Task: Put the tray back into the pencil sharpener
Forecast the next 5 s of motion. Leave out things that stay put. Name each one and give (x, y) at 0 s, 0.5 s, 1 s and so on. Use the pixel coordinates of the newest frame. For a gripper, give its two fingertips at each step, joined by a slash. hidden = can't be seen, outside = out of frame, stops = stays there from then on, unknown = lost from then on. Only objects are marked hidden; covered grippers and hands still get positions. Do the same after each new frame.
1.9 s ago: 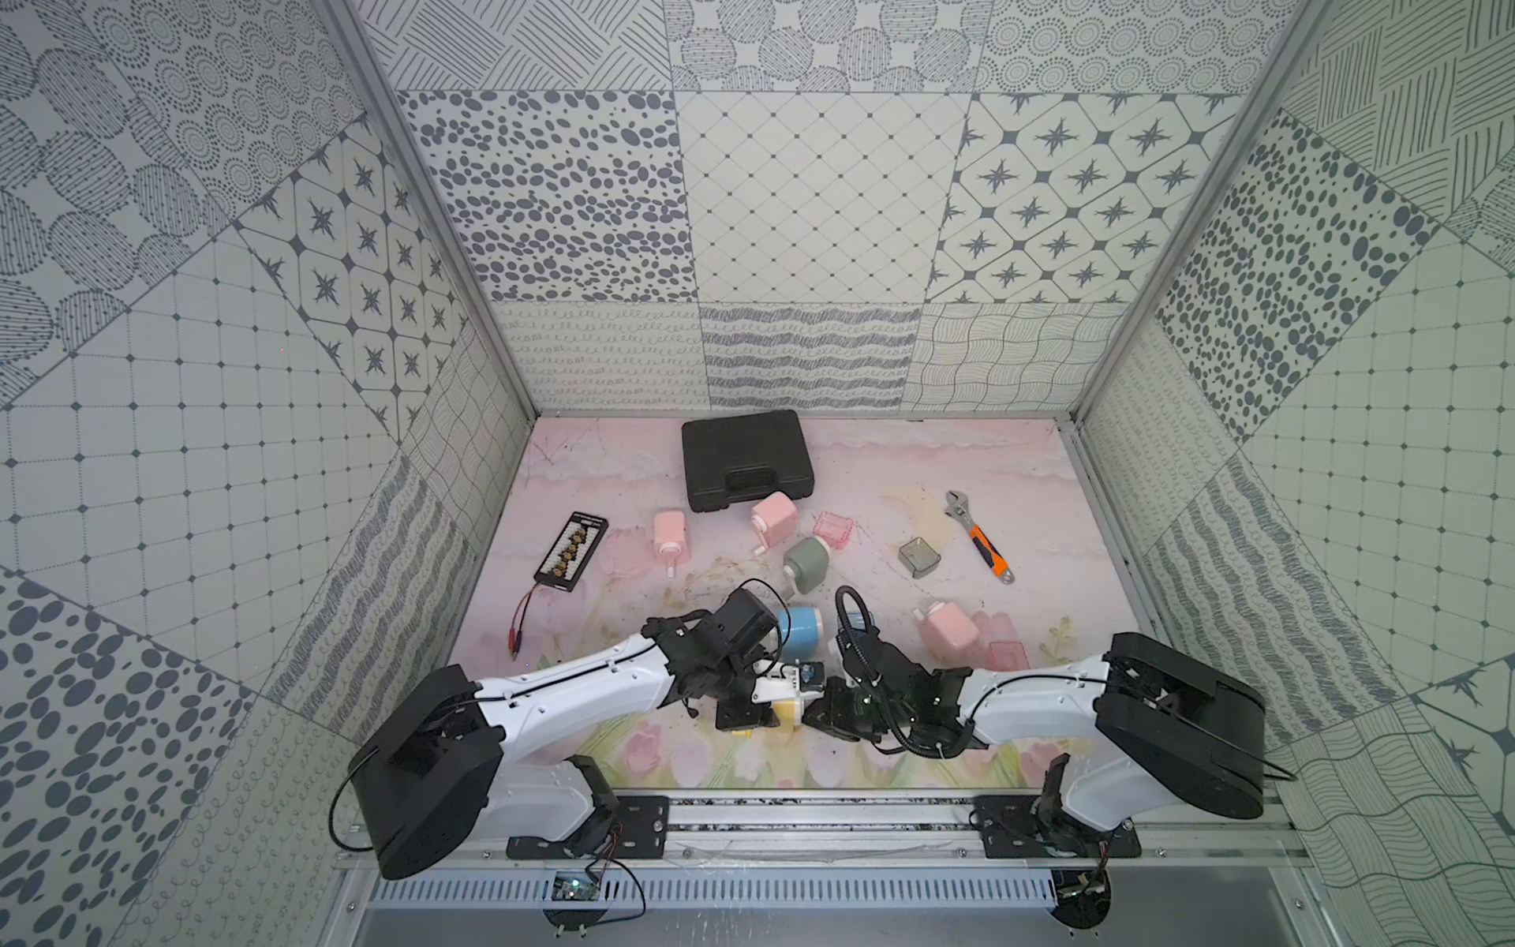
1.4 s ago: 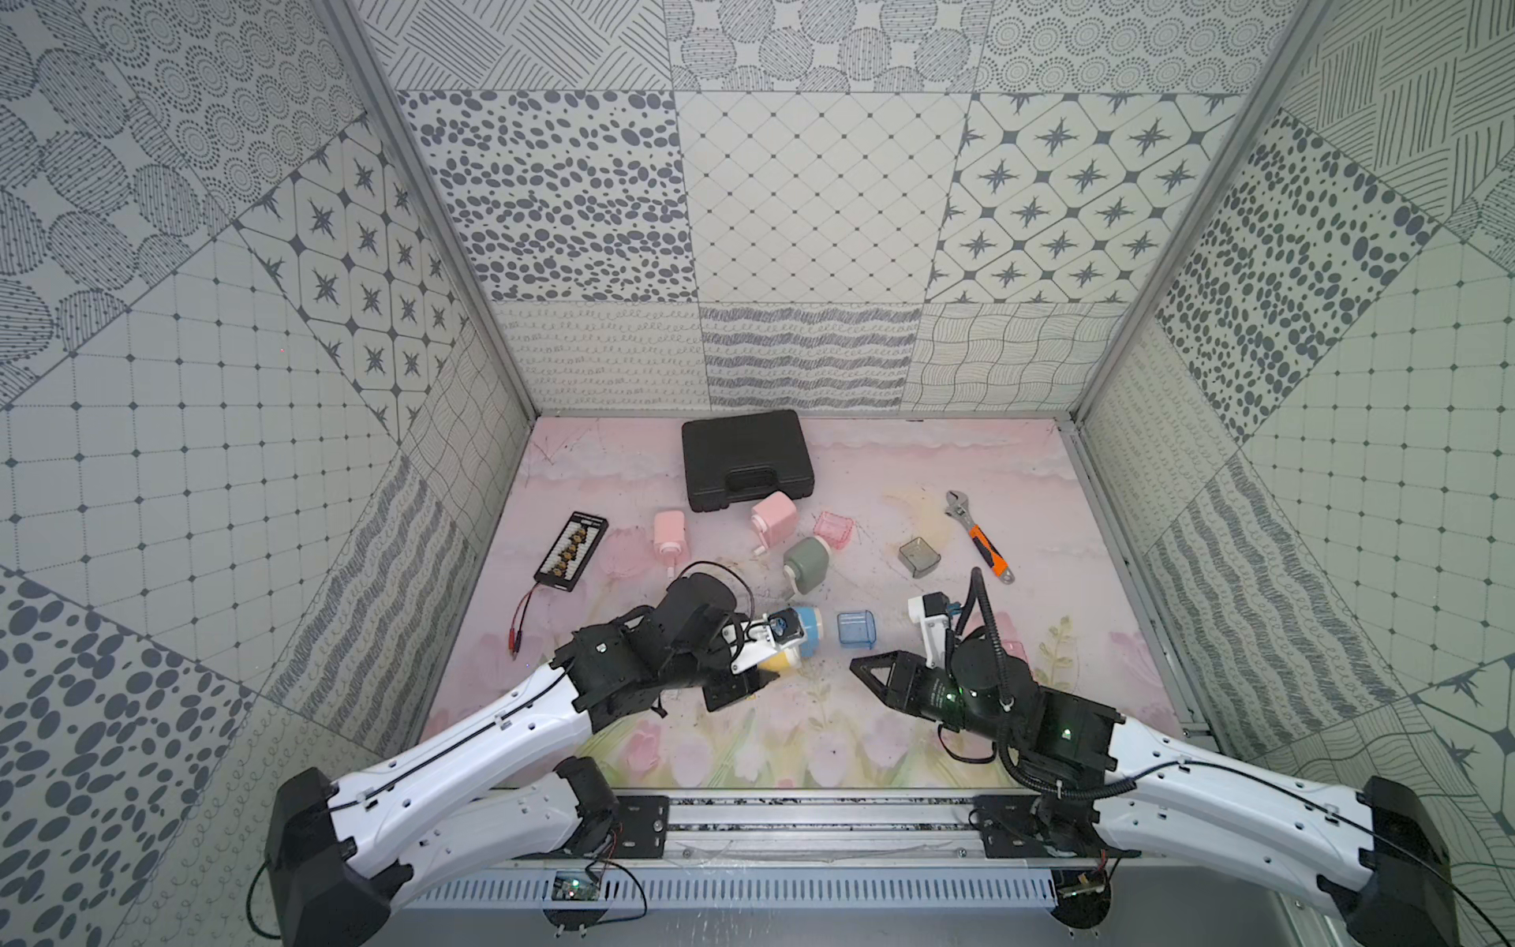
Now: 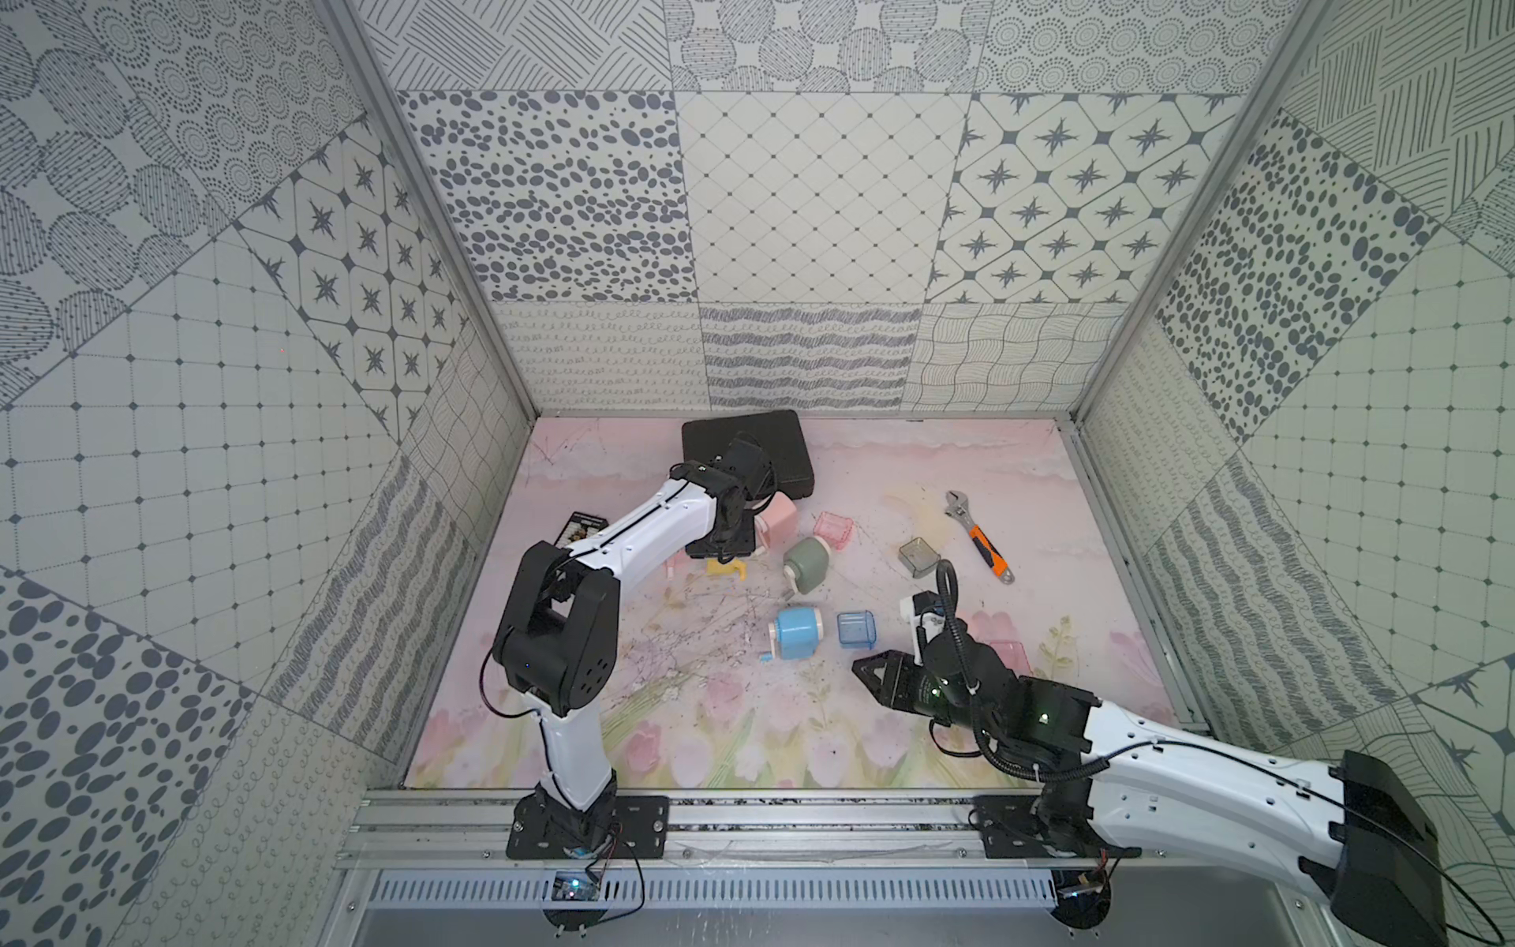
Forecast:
yellow pencil sharpener: (722, 547) (722, 545) (720, 546) (721, 569) (720, 578) hidden (720, 578) (720, 578) (720, 578) hidden hidden
robot's left gripper: (707, 548)/(735, 547) (706, 540)/(732, 537) (705, 540)/(734, 537) (701, 530)/(740, 527) (700, 529)/(745, 526) (701, 601)/(749, 599) (707, 587)/(745, 579) (708, 578)/(743, 569) (709, 576)/(734, 568) (707, 542)/(736, 537) (682, 503)/(713, 502)

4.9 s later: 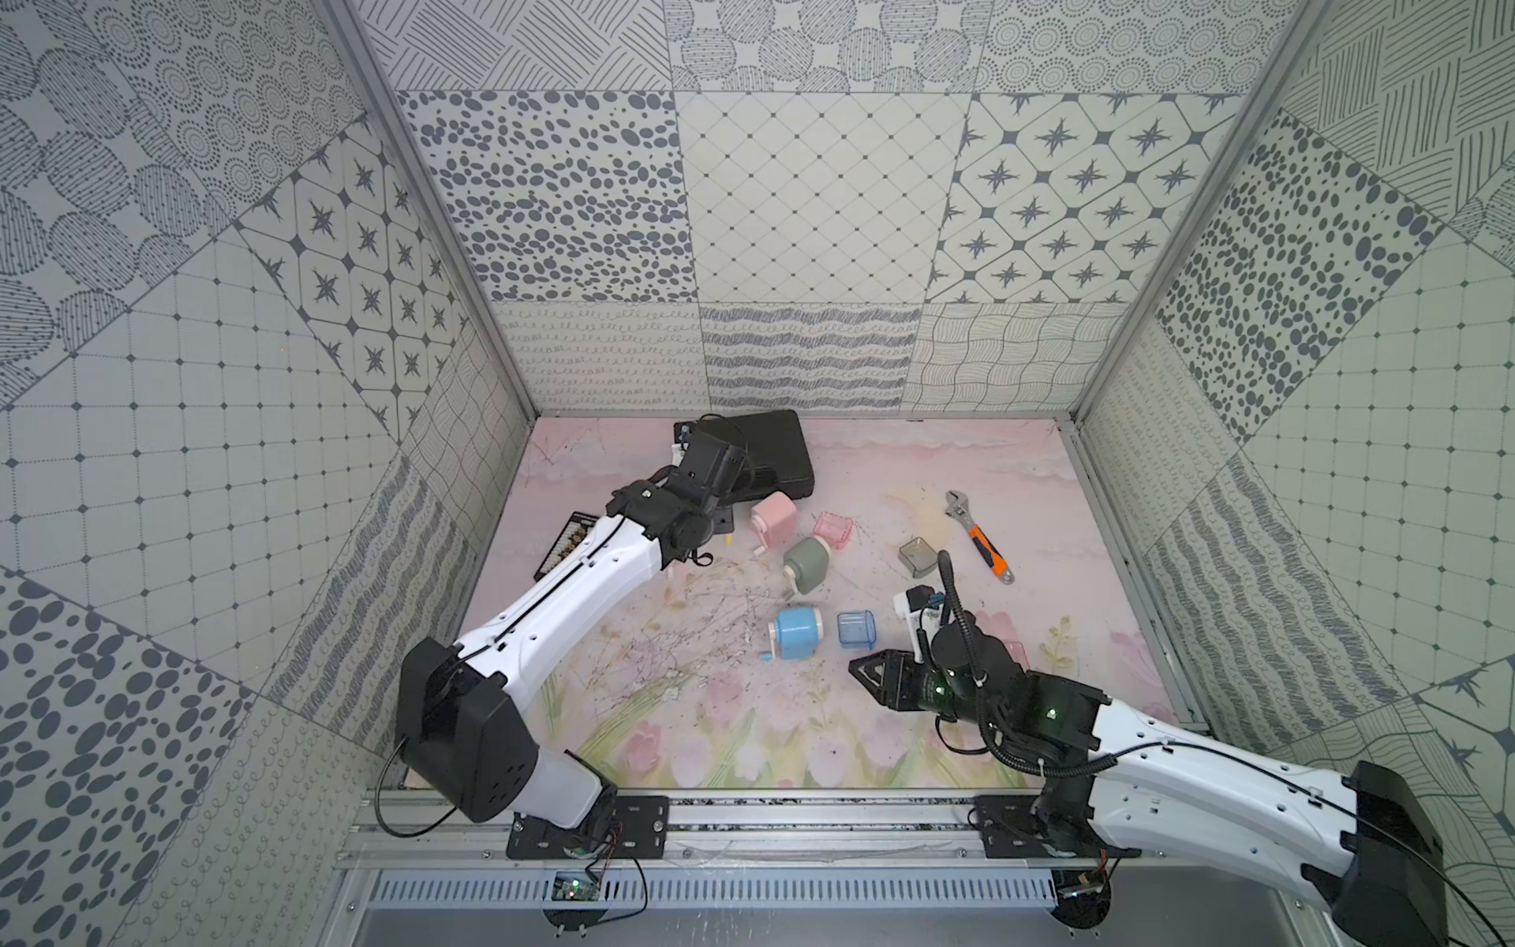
robot's left gripper: (681, 505)/(712, 502) (692, 527)/(721, 528) (701, 540)/(729, 540) (710, 539)/(737, 539) (704, 547)/(731, 546) (704, 548)/(730, 548) (698, 547)/(737, 547) (687, 523)/(729, 523) (656, 525)/(696, 523) (685, 513)/(729, 526) (746, 529)/(777, 558)
robot's right gripper: (850, 666)/(863, 667) (853, 664)/(865, 665) (846, 663)/(858, 664) (841, 662)/(853, 664) (841, 664)/(853, 665) (848, 664)/(861, 665) (853, 665)/(870, 666) (861, 664)/(879, 666) (863, 632)/(886, 637) (870, 617)/(891, 621) (860, 630)/(869, 630)

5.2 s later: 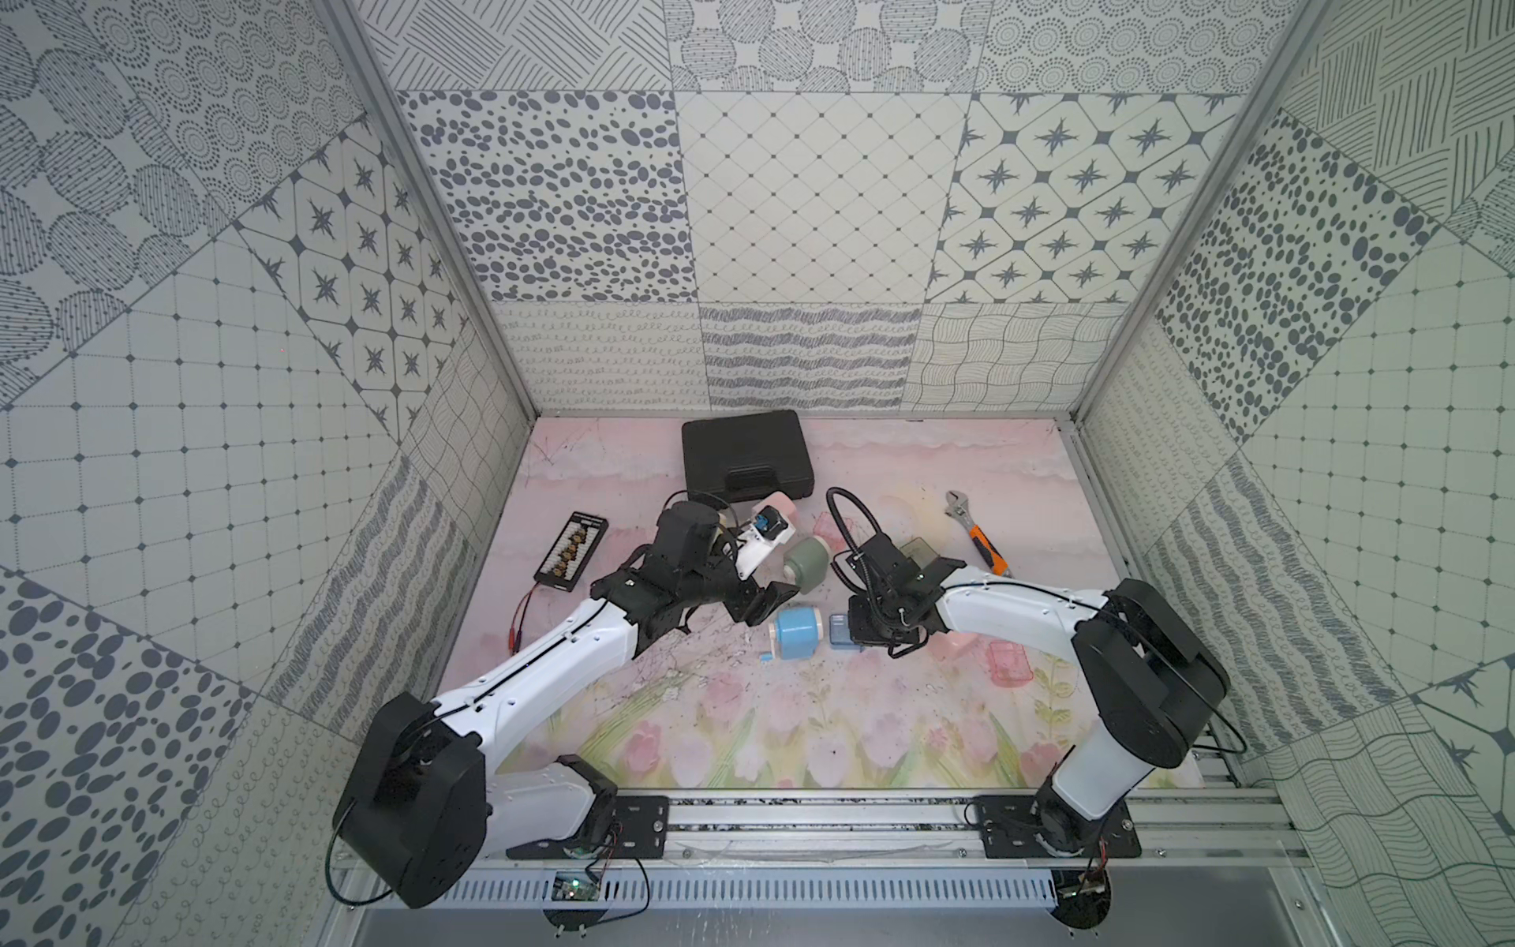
blue pencil sharpener: (795, 630) (795, 630) (795, 630) (795, 630) (797, 631) (798, 637) (800, 637) (799, 635) (797, 626) (794, 617) (760, 580)
clear blue tray: (847, 630) (847, 635) (849, 639) (845, 639) (837, 643) (826, 641) (814, 639) (811, 637) (808, 627) (805, 618) (769, 578)
robot's left gripper: (771, 552)/(797, 589) (794, 589)/(811, 637) (789, 609)/(800, 653) (792, 617)/(799, 649) (793, 618)/(798, 652) (795, 624)/(797, 658) (795, 624)/(797, 658) (796, 623)/(798, 658) (797, 623)/(798, 658) (791, 610)/(796, 646) (716, 562)/(744, 588)
robot's right gripper: (856, 634)/(863, 634) (860, 649)/(869, 649) (856, 638)/(870, 640) (855, 640)/(862, 641) (842, 642)/(848, 643) (840, 640)/(843, 640) (819, 641)/(825, 642) (843, 635)/(848, 637) (818, 647)/(822, 649) (846, 620)/(853, 624) (862, 621)/(870, 624)

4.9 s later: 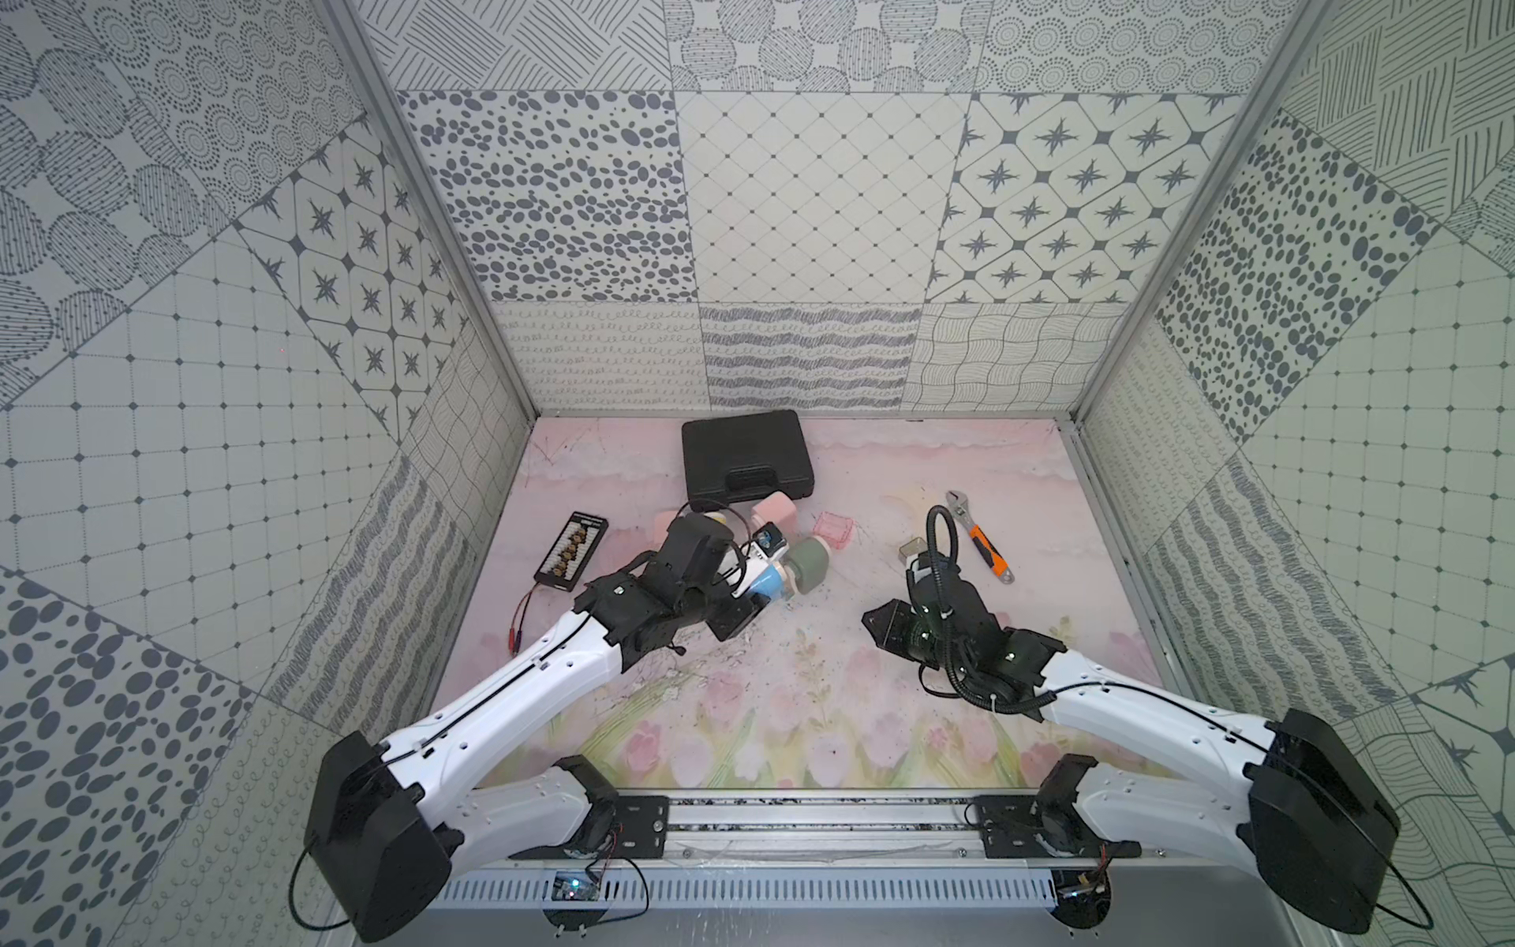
blue pencil sharpener: (760, 580) hidden hidden (618, 554) (620, 544) stops
robot's left gripper: (741, 569)/(764, 599) (604, 557)/(642, 560) (583, 574)/(619, 567) (601, 550)/(634, 545) (606, 542)/(638, 539) (604, 542)/(639, 539) (590, 537)/(636, 533) (578, 509)/(624, 503) (580, 488)/(626, 485) (578, 483)/(625, 479) (572, 477)/(620, 474)
robot's right gripper: (863, 618)/(870, 622) (860, 619)/(867, 622) (857, 616)/(864, 618) (856, 615)/(864, 618) (856, 615)/(864, 618) (855, 616)/(864, 619) (851, 620)/(861, 623) (844, 561)/(863, 567) (843, 521)/(861, 530) (843, 525)/(852, 528) (844, 524)/(850, 526)

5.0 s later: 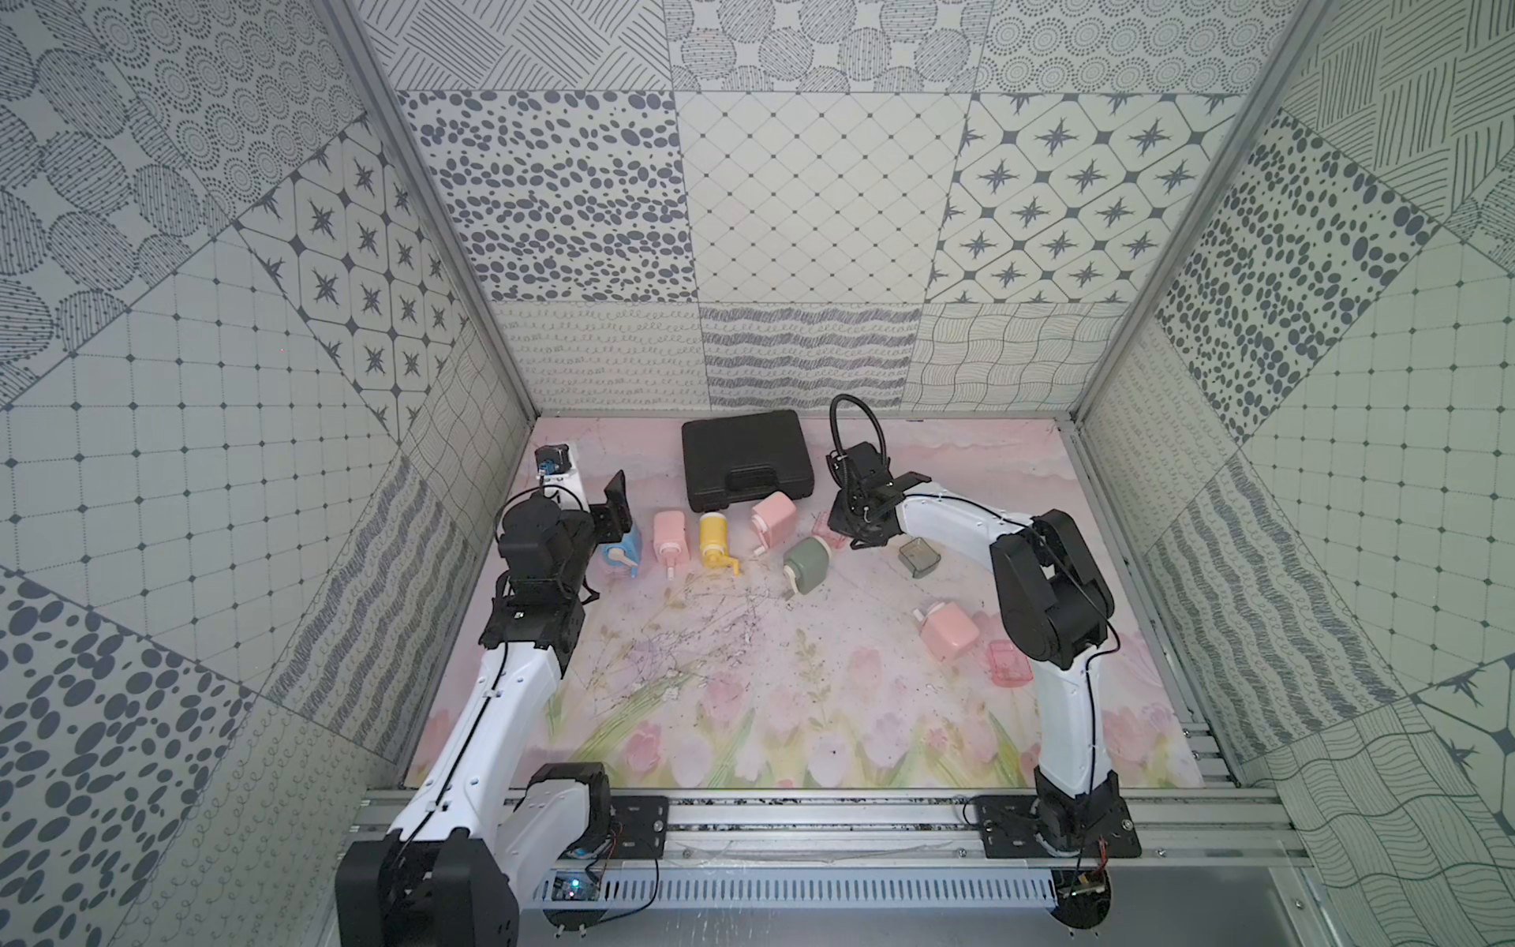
clear pink tray: (833, 530) (835, 526) (849, 503) (845, 565) (841, 627) (838, 668) stops
robot's left gripper: (572, 478)/(620, 475) (572, 475)/(620, 474) (578, 475)/(624, 473) (582, 472)/(628, 470) (584, 474)/(629, 472) (604, 474)/(648, 474) (695, 473)/(735, 492) (752, 498)/(784, 525) (763, 505)/(788, 530) (765, 509)/(784, 529) (750, 499)/(769, 524)
robot's right gripper: (845, 523)/(850, 525) (845, 533)/(845, 533) (867, 492)/(867, 492) (862, 618)/(862, 618) (859, 664)/(859, 664) (850, 665)/(861, 665) (873, 646)/(896, 648) stops

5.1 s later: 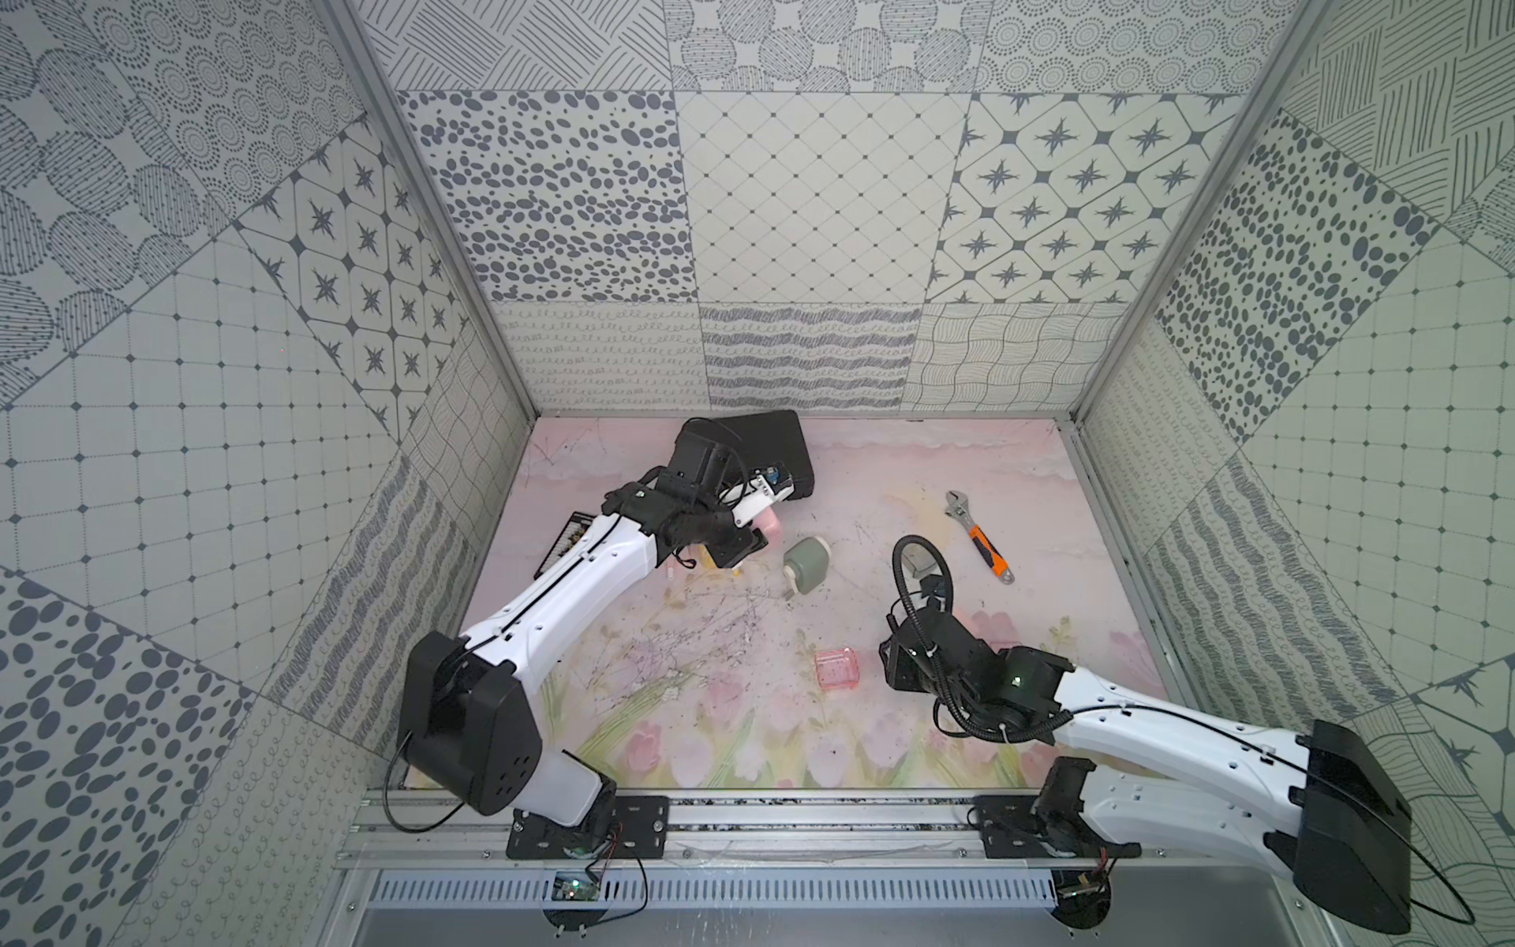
pink pencil sharpener: (760, 521) (773, 618) (795, 661) (807, 662) (810, 661) (810, 661) (810, 661) (811, 661) (810, 661) (783, 647) (749, 631)
robot's left gripper: (746, 515)/(764, 543) (766, 613)/(772, 648) (791, 649)/(792, 685) (798, 644)/(801, 679) (799, 645)/(802, 679) (798, 644)/(801, 679) (798, 643)/(802, 677) (798, 643)/(803, 677) (799, 643)/(804, 676) (795, 641)/(802, 675) (756, 621)/(781, 645)
robot's right gripper: (881, 648)/(905, 651) (869, 644)/(891, 649) (854, 662)/(870, 668) (847, 662)/(859, 667) (840, 666)/(850, 670) (842, 663)/(848, 666) (831, 660)/(840, 664) (852, 653)/(860, 657) (829, 666)/(836, 669) (830, 661)/(839, 665) (870, 635)/(880, 640)

